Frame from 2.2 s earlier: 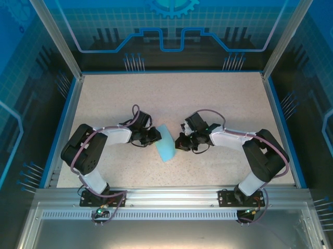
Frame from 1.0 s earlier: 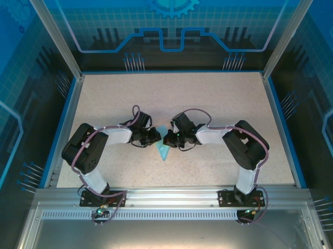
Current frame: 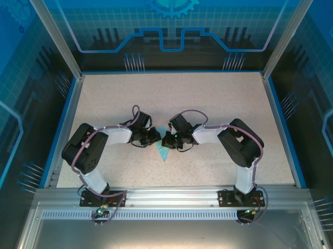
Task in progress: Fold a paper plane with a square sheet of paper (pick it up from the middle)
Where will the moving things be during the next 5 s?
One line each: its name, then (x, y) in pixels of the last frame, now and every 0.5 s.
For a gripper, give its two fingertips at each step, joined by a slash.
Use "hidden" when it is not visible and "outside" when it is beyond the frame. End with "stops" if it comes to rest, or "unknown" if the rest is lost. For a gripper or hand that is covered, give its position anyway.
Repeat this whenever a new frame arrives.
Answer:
robot's left gripper: (158, 140)/(159, 140) (158, 140)/(159, 140) (158, 140)/(159, 139) (154, 136)/(156, 135) (154, 139)/(154, 139) (154, 139)/(154, 139) (153, 138)/(154, 137) (156, 145)/(156, 145) stops
robot's right gripper: (162, 145)/(162, 145) (162, 145)/(162, 145) (161, 145)/(162, 145) (159, 144)/(163, 145) (159, 145)/(162, 146) (158, 147)/(161, 147) (160, 147)/(160, 147) (160, 147)/(160, 147) (160, 146)/(160, 146) (160, 146)/(161, 146) (160, 153)/(160, 153)

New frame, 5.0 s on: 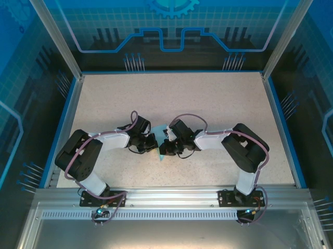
robot's left gripper: (156, 148)/(156, 148) (156, 147)/(157, 147) (154, 143)/(159, 140) (154, 142)/(161, 139) (154, 142)/(161, 139) (154, 140)/(158, 139) (156, 143)/(160, 142) stops
robot's right gripper: (160, 153)/(160, 153) (161, 155)/(161, 155) (161, 155)/(161, 155) (160, 154)/(161, 155) (159, 154)/(161, 154) (160, 154)/(161, 154) (160, 154)/(161, 154) (160, 151)/(161, 151) (169, 139)/(172, 139) stops

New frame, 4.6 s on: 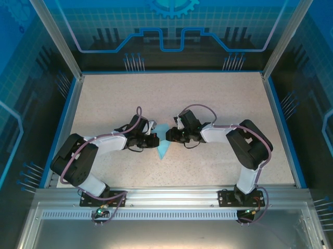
robot's left gripper: (159, 143)/(159, 143) (158, 142)/(158, 142) (157, 143)/(157, 143) (158, 143)/(158, 143) (158, 143)/(158, 143) (158, 143)/(158, 143) (158, 143)/(158, 143) (158, 143)/(158, 143) (155, 136)/(157, 136) (155, 142)/(156, 141) (157, 143)/(158, 143)
robot's right gripper: (167, 138)/(171, 139) (167, 139)/(172, 140) (167, 139)/(172, 140) (167, 140)/(172, 140) (161, 141)/(164, 141) (160, 155)/(160, 155) stops

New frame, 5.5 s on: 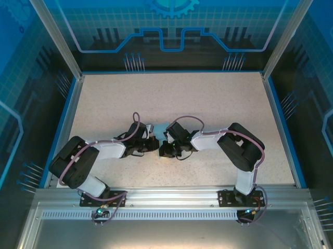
robot's right gripper: (161, 155)/(161, 156) (161, 155)/(161, 155) (160, 156)/(161, 156) (160, 156)/(160, 156) (163, 149)/(163, 149) (163, 145)/(164, 145) (166, 146)/(167, 146) (166, 145)/(166, 145) (166, 145)/(167, 145) (167, 141)/(168, 142) (171, 140)/(172, 140)

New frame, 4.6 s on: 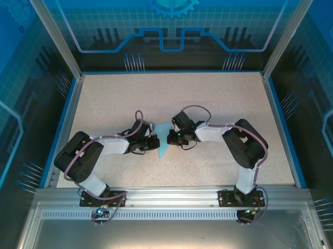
robot's left gripper: (158, 144)/(158, 144) (158, 144)/(158, 144) (158, 144)/(158, 144) (158, 142)/(159, 142) (162, 145)/(166, 144) (161, 155)/(161, 154) stops
robot's right gripper: (169, 142)/(170, 142) (170, 136)/(171, 136) (169, 138)/(169, 138) (171, 139)/(171, 140) (171, 139)/(171, 139) (171, 139)/(171, 139) (169, 138)/(170, 138) (163, 147)/(164, 147) (163, 149)/(163, 149) (164, 148)/(164, 148) (176, 134)/(176, 134)

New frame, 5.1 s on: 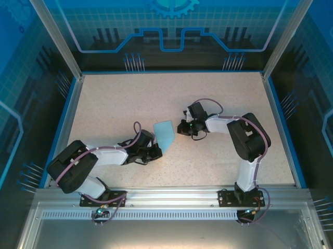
light blue folded paper: (164, 136) (163, 139) (164, 139) (164, 139) (164, 138) (171, 133) (183, 133) (184, 137) (184, 137) stops
robot's left gripper: (161, 155)/(161, 155) (157, 147)/(163, 146) (154, 146)/(158, 145) (152, 146)/(156, 145) (152, 146)/(155, 145) (150, 142)/(157, 140) (152, 137)/(163, 135) (158, 141)/(171, 144) (165, 142)/(173, 149) (170, 141)/(175, 147) (173, 142)/(175, 144)
robot's right gripper: (178, 132)/(178, 132) (180, 129)/(186, 130) (174, 138)/(181, 139) (168, 139)/(174, 141) (164, 142)/(169, 143) (171, 140)/(171, 140) (183, 135)/(183, 135) (181, 138)/(181, 138) (179, 137)/(179, 137) stops

